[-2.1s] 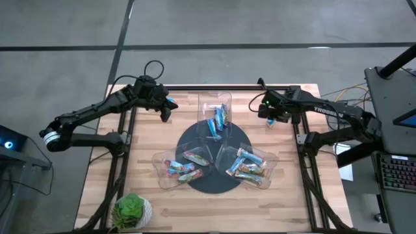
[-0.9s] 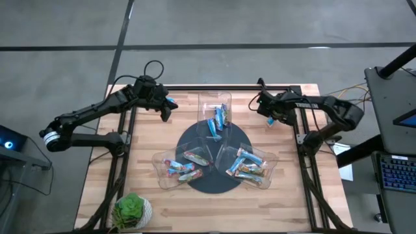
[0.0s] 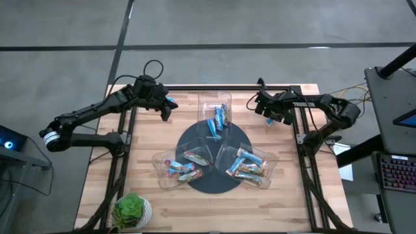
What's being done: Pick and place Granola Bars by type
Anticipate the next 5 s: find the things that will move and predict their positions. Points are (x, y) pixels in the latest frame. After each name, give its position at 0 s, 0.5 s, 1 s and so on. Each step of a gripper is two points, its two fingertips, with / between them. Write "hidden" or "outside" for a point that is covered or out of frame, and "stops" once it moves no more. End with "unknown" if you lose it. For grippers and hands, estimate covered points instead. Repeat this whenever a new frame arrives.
blue-wrapped granola bar: (271, 118) (271, 118) (266, 115) (253, 123) (249, 137) (248, 150) (249, 156) (248, 167) (246, 174) stops
robot's right gripper: (270, 117)/(274, 118) (270, 116)/(272, 117) (263, 113)/(265, 114) (249, 124)/(251, 124) (246, 140)/(248, 139) (246, 156)/(248, 156) (249, 163)/(250, 162) (250, 173)/(252, 171) (246, 172)/(250, 169) (245, 168)/(249, 166) (243, 166)/(248, 163)

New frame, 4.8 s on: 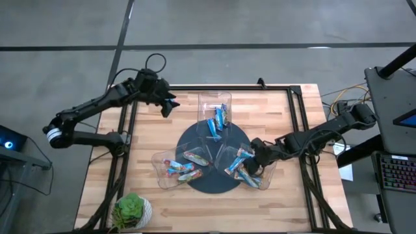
robot's left gripper: (176, 98)/(179, 104) (176, 99)/(178, 106) (174, 96)/(176, 104) (170, 95)/(172, 103) (168, 94)/(169, 101) (168, 92)/(170, 99) (168, 92)/(169, 99) (168, 93)/(170, 100) (169, 92)/(171, 98) (165, 91)/(172, 95) (168, 95)/(175, 97)
robot's right gripper: (244, 166)/(248, 163) (240, 166)/(244, 164) (247, 157)/(249, 155) (248, 138)/(248, 138) (248, 137)/(248, 137) (248, 138)/(248, 137) (247, 136)/(247, 136) (245, 136)/(245, 136) stops

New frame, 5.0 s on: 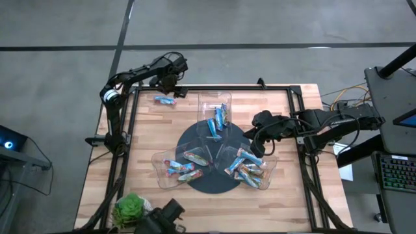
blue and red granola bar: (165, 100) (165, 100) (165, 100) (165, 101) (165, 101) (165, 102) (166, 104) (172, 106) (184, 111) hidden (186, 161)
robot's left gripper: (168, 95)/(175, 97) (178, 101)/(179, 108) (170, 102)/(170, 108) (173, 99)/(173, 105) (172, 101)/(173, 107) (171, 105)/(171, 105) (169, 103)/(169, 103) (174, 104)/(174, 104) (188, 112)/(188, 112) (185, 144)/(185, 144) (181, 154)/(181, 155)

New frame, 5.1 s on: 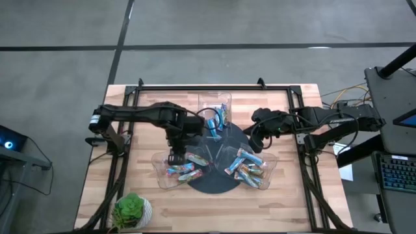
robot's left gripper: (182, 154)/(182, 156) (180, 154)/(179, 159) (181, 154)/(181, 154) (194, 133)/(193, 133) (193, 130)/(193, 130) (194, 129)/(194, 129) (187, 129)/(187, 129) (177, 124)/(177, 124) (174, 129)/(174, 129) (173, 133)/(173, 133) (173, 135)/(173, 136)
robot's right gripper: (243, 132)/(243, 132) (243, 133)/(243, 133) (243, 133)/(243, 133) (243, 133)/(243, 133) (243, 129)/(243, 129) (233, 127)/(233, 127) (245, 135)/(245, 135) (260, 124)/(260, 124) (264, 127)/(264, 127) (266, 134)/(266, 134) (264, 136)/(264, 136)

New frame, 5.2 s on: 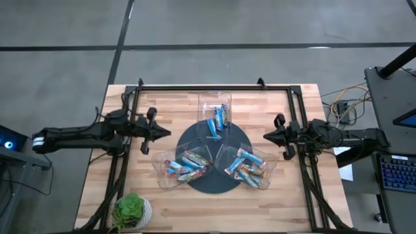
robot's left gripper: (171, 133)/(171, 133) (168, 134)/(168, 134) (167, 136)/(167, 136) (167, 137)/(167, 137) (168, 139)/(168, 139) (168, 140)/(168, 140) (168, 140)/(168, 141) (169, 142)/(169, 143) (170, 136)/(170, 136) (168, 131)/(168, 131) (166, 129)/(166, 130)

